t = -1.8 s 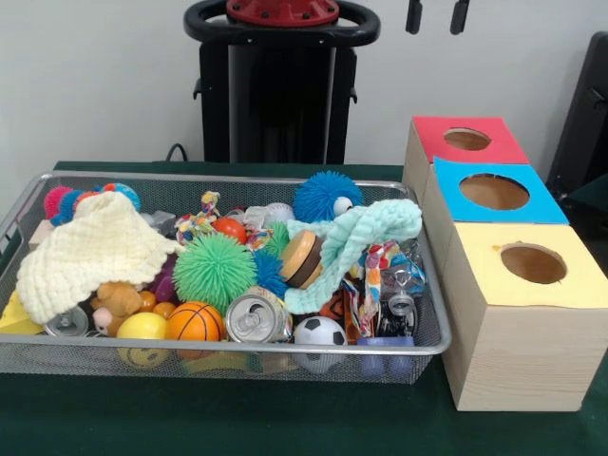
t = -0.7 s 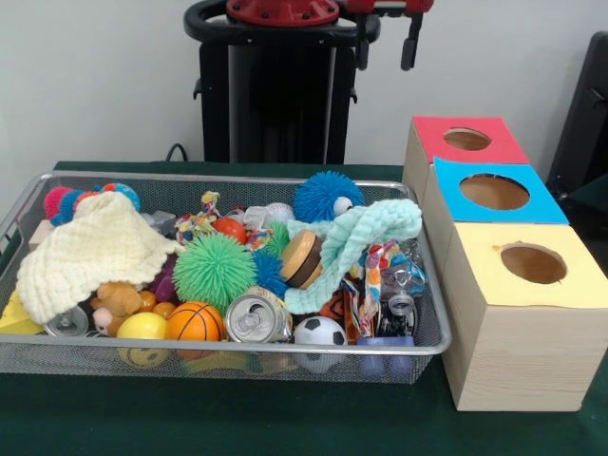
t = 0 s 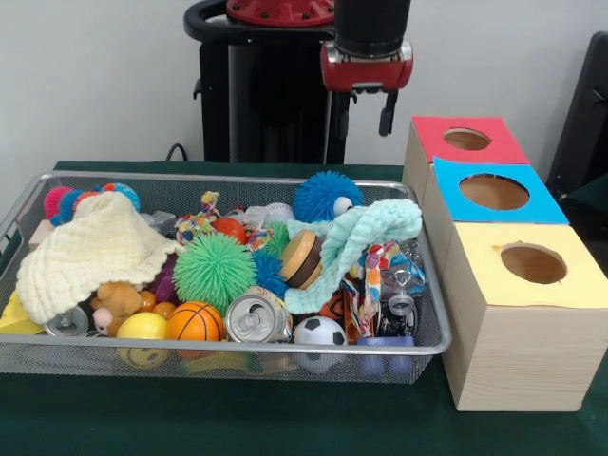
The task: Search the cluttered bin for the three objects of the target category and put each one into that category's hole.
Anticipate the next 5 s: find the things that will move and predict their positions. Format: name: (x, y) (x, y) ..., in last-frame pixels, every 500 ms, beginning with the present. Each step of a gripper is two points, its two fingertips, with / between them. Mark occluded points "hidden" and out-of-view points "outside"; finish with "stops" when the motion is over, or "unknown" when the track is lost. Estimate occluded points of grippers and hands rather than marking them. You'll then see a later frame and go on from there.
gripper: (376, 135)/(345, 137) (388, 185)/(359, 188) (383, 228)/(355, 232) (378, 238)/(351, 242) (378, 238)/(351, 242) (378, 237)/(351, 240) (380, 234)/(353, 238) (384, 234)/(356, 237) (390, 233)/(362, 236) (395, 232)/(366, 235) (401, 234)/(371, 237)

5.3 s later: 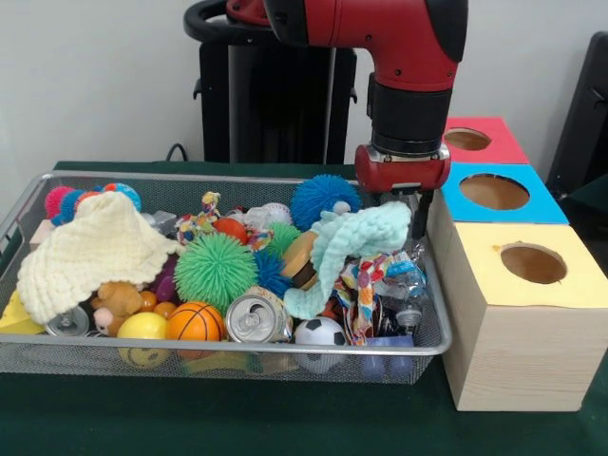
mint green cloth: (345, 245) (328, 254) (317, 268) stops
colorful polka-dot cloth: (363, 293) (359, 298) (360, 298) (361, 300) (361, 300) (350, 304) (340, 305) (340, 305) (345, 305) (351, 306) (354, 307)
crushed plastic bottle with blue label: (402, 277) (402, 290) (405, 305) (406, 307) (405, 307) (403, 307) stops
gripper: (411, 235)/(380, 239) (421, 243)/(389, 247) (425, 257)/(391, 262) (431, 266)/(396, 272) (427, 269)/(393, 275) (412, 270)/(376, 275) (384, 264)/(346, 268) (378, 264)/(340, 267) (384, 264)/(347, 269) (395, 267)/(358, 272) (403, 269)/(367, 275)

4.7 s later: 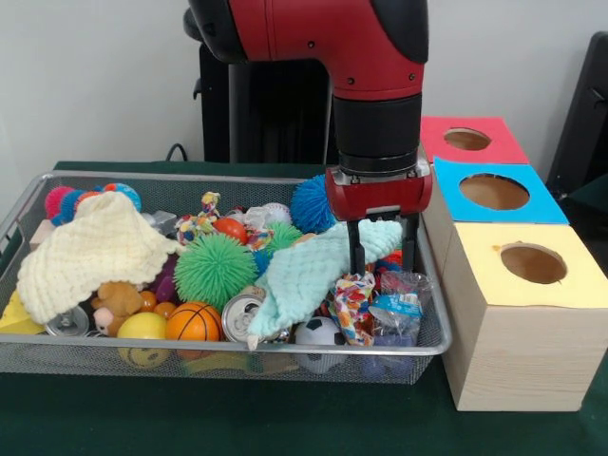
gripper: (401, 268)/(364, 273) (403, 270)/(366, 277) (403, 271)/(367, 277) (403, 270)/(367, 277) (407, 258)/(370, 265) (409, 226)/(369, 232) (407, 221)/(366, 226) (404, 222)/(363, 227) (375, 239)/(335, 243) (355, 263)/(318, 268) (361, 263)/(325, 269)

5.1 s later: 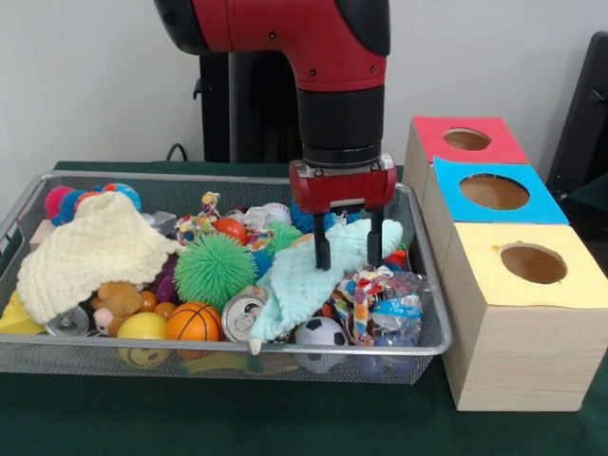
mint green cloth: (315, 269) (315, 269) (315, 269) (315, 269) (315, 272) (314, 276) (316, 278) (317, 278) (321, 274) (327, 267) (337, 264)
colorful polka-dot cloth: (360, 302) (361, 300) (361, 300) (361, 300) (362, 299) (361, 298) (362, 300) (363, 299) (366, 298) (369, 296) (354, 289)
crushed plastic bottle with blue label: (400, 309) (400, 309) (400, 309) (400, 309) (400, 309) (401, 309) (402, 309) (404, 309) (411, 308) (418, 307) (425, 306)
orange toy brick: (361, 306) (361, 306) (361, 306) (361, 306) (361, 307) (362, 308) (363, 310) (366, 307) (372, 301) (378, 294) (381, 289)
gripper: (371, 261)/(334, 267) (393, 252)/(356, 258) (395, 250)/(358, 256) (394, 255)/(358, 261) (392, 267)/(358, 274) (391, 278)/(357, 286) (370, 285)/(369, 286) (373, 284)/(373, 284) (383, 275)/(383, 275) (392, 267)/(392, 267) (394, 260)/(394, 260)

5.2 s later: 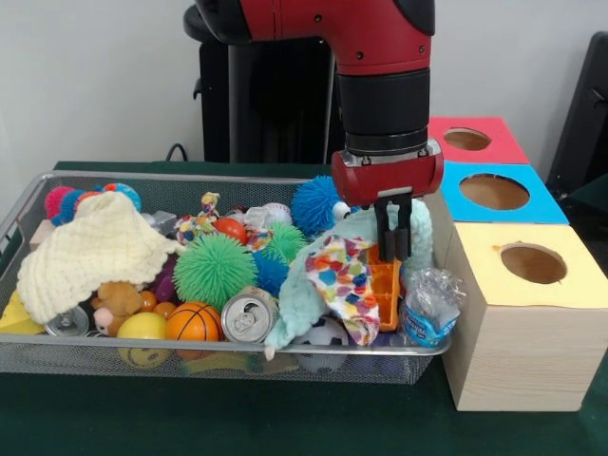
colorful polka-dot cloth: (343, 286) (333, 296) stops
orange toy brick: (381, 288) (376, 304) stops
gripper: (394, 259)/(394, 259) (395, 259)/(395, 259) (403, 257)/(385, 261) (412, 255)/(375, 263) (411, 254)/(375, 262) (407, 244)/(369, 251) (390, 247)/(350, 254) (378, 274)/(336, 282) (380, 296)/(336, 304) (357, 294)/(313, 302) (305, 277)/(262, 284)

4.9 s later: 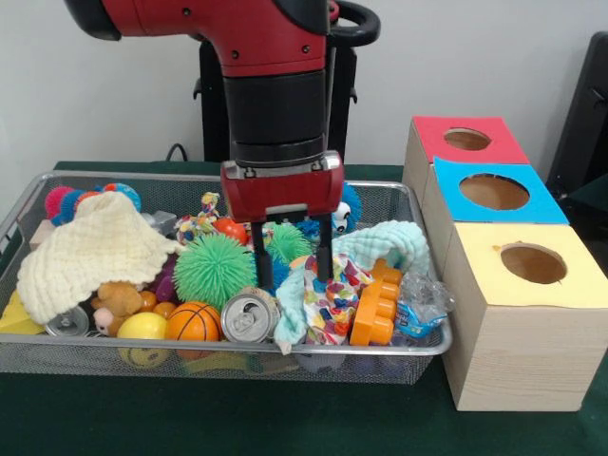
gripper: (310, 279)/(267, 286) (301, 263)/(260, 269) (319, 246)/(281, 253) (336, 238)/(300, 246) (341, 237)/(306, 245) (341, 237)/(306, 245) (349, 237)/(314, 246) (363, 247)/(328, 256) (364, 252)/(330, 261) (362, 253)/(328, 262) (358, 249)/(322, 258)

